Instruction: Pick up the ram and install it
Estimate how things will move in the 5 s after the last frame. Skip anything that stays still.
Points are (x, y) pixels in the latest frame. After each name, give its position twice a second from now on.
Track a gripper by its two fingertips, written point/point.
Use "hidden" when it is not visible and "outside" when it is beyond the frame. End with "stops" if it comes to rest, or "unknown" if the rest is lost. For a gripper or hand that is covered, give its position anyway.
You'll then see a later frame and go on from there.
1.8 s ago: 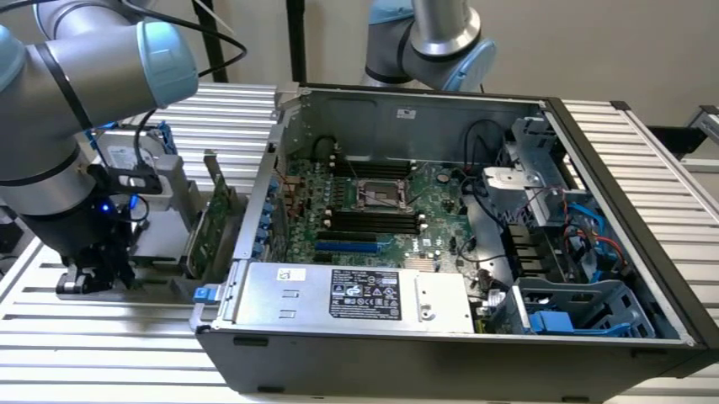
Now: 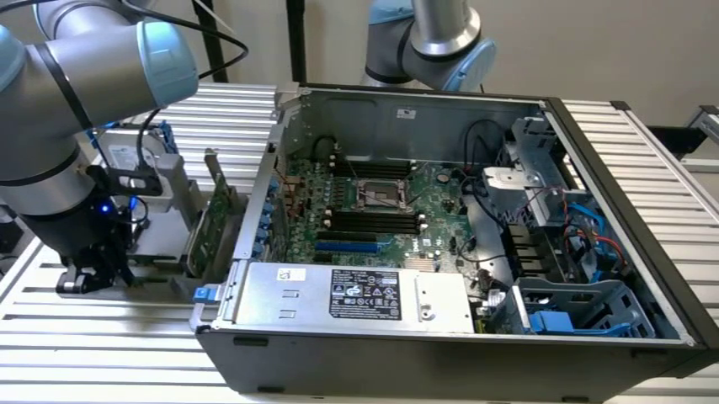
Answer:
green RAM stick: (119, 279) (119, 279) (116, 276) (111, 272) (102, 262) (92, 252) (85, 242) (85, 232) (90, 222) (101, 211) (113, 199)
gripper: (121, 283)/(121, 283) (121, 283)/(121, 283) (120, 282)/(120, 282) (115, 275)/(115, 275) (108, 266)/(108, 266) (100, 255)/(100, 255) (93, 244)/(93, 244) (90, 232)/(90, 232) (96, 221)/(96, 221) (107, 209)/(107, 209) (119, 197)/(119, 197)

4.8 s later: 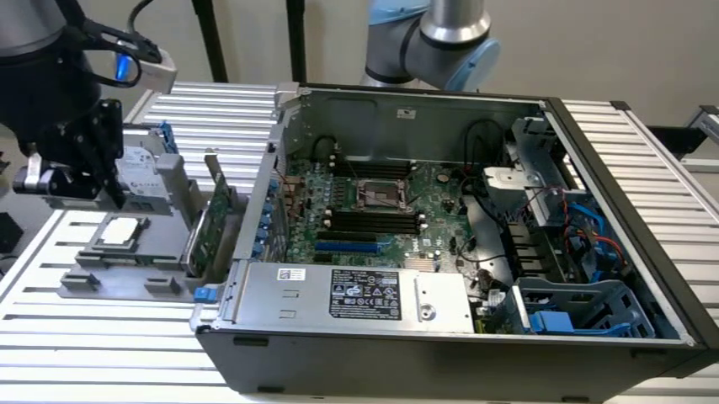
green RAM stick: (108, 204) (120, 191) (134, 178) (153, 167) (175, 166) (199, 166) (222, 167) (246, 168) (271, 169) (294, 170) (311, 169)
gripper: (114, 202)/(114, 202) (127, 190)/(127, 190) (143, 176)/(143, 176) (164, 167)/(164, 167) (186, 165)/(186, 165) (210, 165)/(210, 165) (234, 165)/(234, 165) (258, 166)/(258, 166) (281, 167)/(281, 167) (304, 169)/(304, 169) (327, 171)/(327, 171)

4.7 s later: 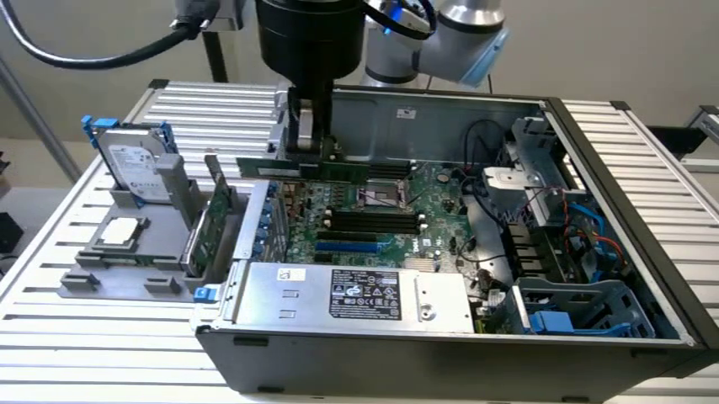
green RAM stick: (303, 171) (317, 168) (330, 166) (343, 164) (357, 162) (364, 159) (371, 156) (376, 155) stops
gripper: (313, 170)/(313, 170) (335, 171)/(335, 171) (351, 169)/(351, 169) (360, 166)/(360, 166) (365, 162)/(365, 162) (371, 159)/(371, 159) (376, 156)/(376, 156) (383, 155)/(383, 155) stops

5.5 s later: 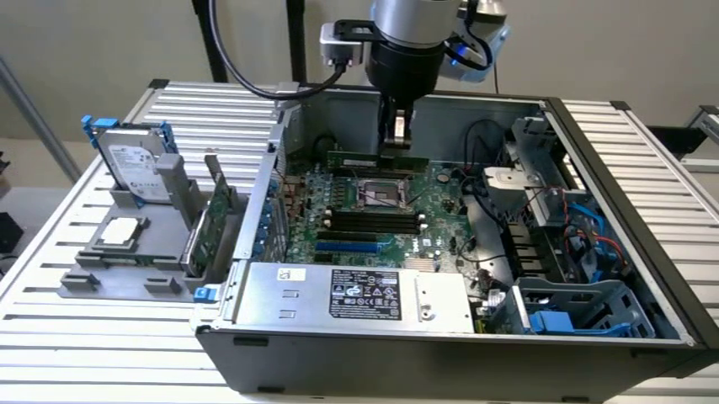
green RAM stick: (377, 162) (378, 168) (379, 174) (378, 180) (378, 185) (377, 191) (377, 196) (377, 201) (376, 206) (376, 211) (376, 213)
gripper: (383, 162)/(383, 162) (384, 168)/(384, 168) (384, 175)/(384, 175) (384, 181)/(384, 181) (384, 187)/(384, 187) (383, 193)/(383, 193) (383, 197)/(383, 197) (382, 202)/(382, 202) (382, 206)/(382, 206) (382, 211)/(382, 211) (381, 216)/(381, 216)

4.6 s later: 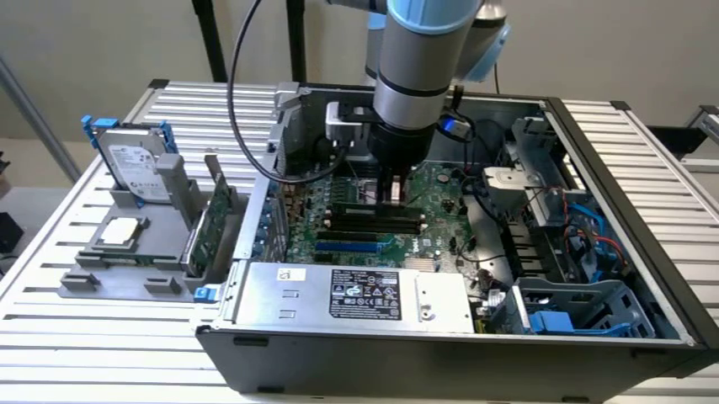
gripper: (382, 212)/(382, 212) (381, 217)/(381, 217) (381, 218)/(381, 218) (381, 218)/(381, 218) (381, 218)/(381, 218) (381, 219)/(381, 219) (381, 220)/(381, 220) (381, 220)/(381, 220) (380, 220)/(380, 220) (380, 222)/(380, 222) (380, 195)/(384, 238)

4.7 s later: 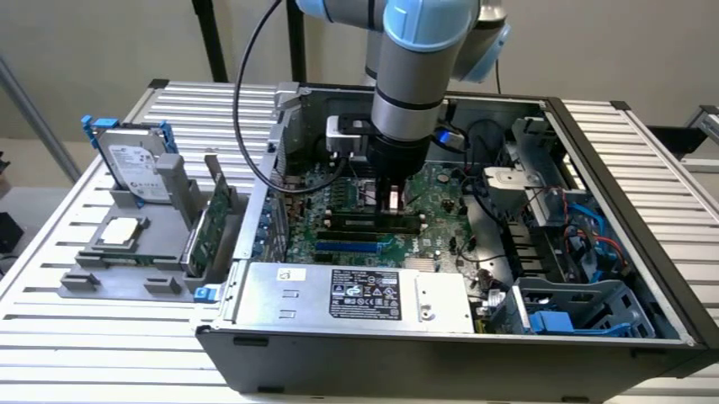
gripper: (380, 196)/(384, 239) (380, 192)/(384, 235) (381, 184)/(385, 227) (381, 208)/(381, 208) (381, 208)/(381, 208) (381, 208)/(381, 208) (381, 208)/(381, 208) (381, 209)/(381, 209) (381, 211)/(381, 211) (380, 214)/(380, 214) (379, 218)/(379, 218)

